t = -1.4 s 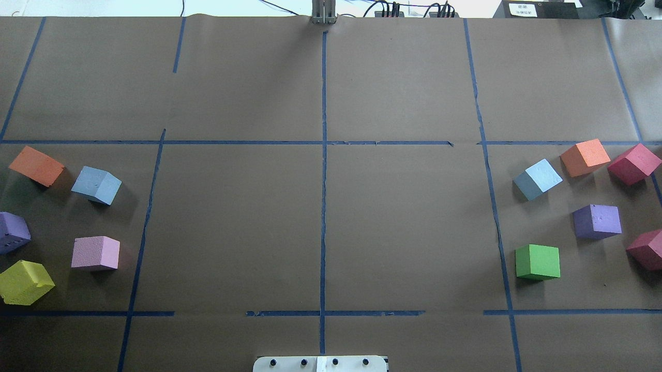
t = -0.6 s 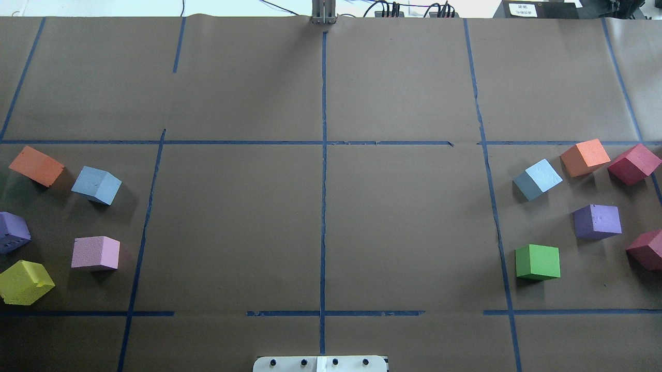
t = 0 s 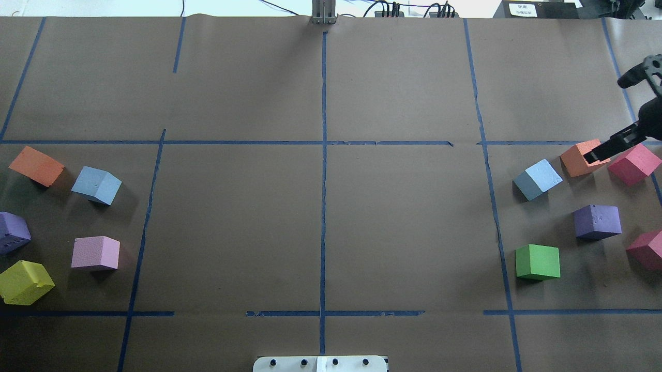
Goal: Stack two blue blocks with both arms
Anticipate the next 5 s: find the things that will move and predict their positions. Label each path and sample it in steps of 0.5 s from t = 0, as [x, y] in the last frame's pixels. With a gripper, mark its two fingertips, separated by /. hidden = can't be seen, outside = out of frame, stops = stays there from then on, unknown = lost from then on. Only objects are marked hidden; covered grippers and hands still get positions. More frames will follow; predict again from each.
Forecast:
light blue block: [538, 180] [538, 180] [538, 180] [516, 178] [470, 174] [425, 170] [365, 169] [330, 174] [324, 175] stops
robot's right gripper: [586, 159]/[615, 142] [538, 176]/[567, 159] [535, 187]/[564, 171] [528, 191]/[555, 176] [518, 183]/[537, 174] [448, 171]/[469, 168] [351, 171]/[373, 174] [319, 175]/[341, 179] [304, 171]/[341, 177] [321, 143]/[360, 147] [432, 113]/[473, 109]

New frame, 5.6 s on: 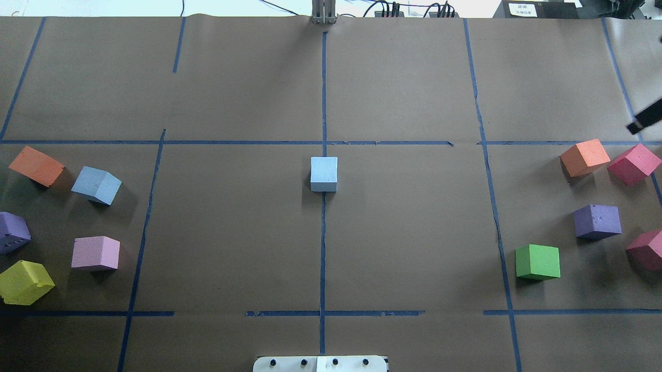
light blue block: [96, 185] [96, 185] [96, 185] [96, 185] [96, 185] [99, 183] [111, 177] [125, 171] [216, 158] [288, 153] [323, 161]
robot's left gripper: outside outside outside/[7, 151] [41, 157]/[75, 167] [73, 174]/[107, 183] [78, 183]/[111, 192] [90, 189]/[114, 195] [119, 174]/[138, 180] [203, 152]/[226, 154] [285, 158]/[308, 159] [313, 168]/[335, 168]
robot's right gripper: [625, 130]/[660, 114] outside outside stops

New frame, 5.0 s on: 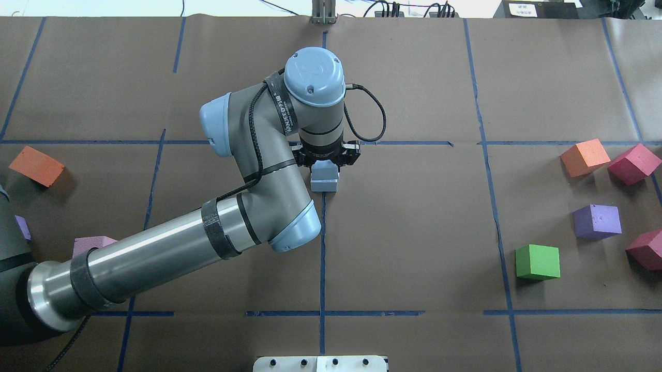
robot's left gripper: [313, 168]/[336, 168] [314, 169]/[339, 169] [305, 168]/[344, 168] [301, 152]/[343, 150] [224, 141]/[265, 145] [63, 125]/[99, 141] outside outside outside stops

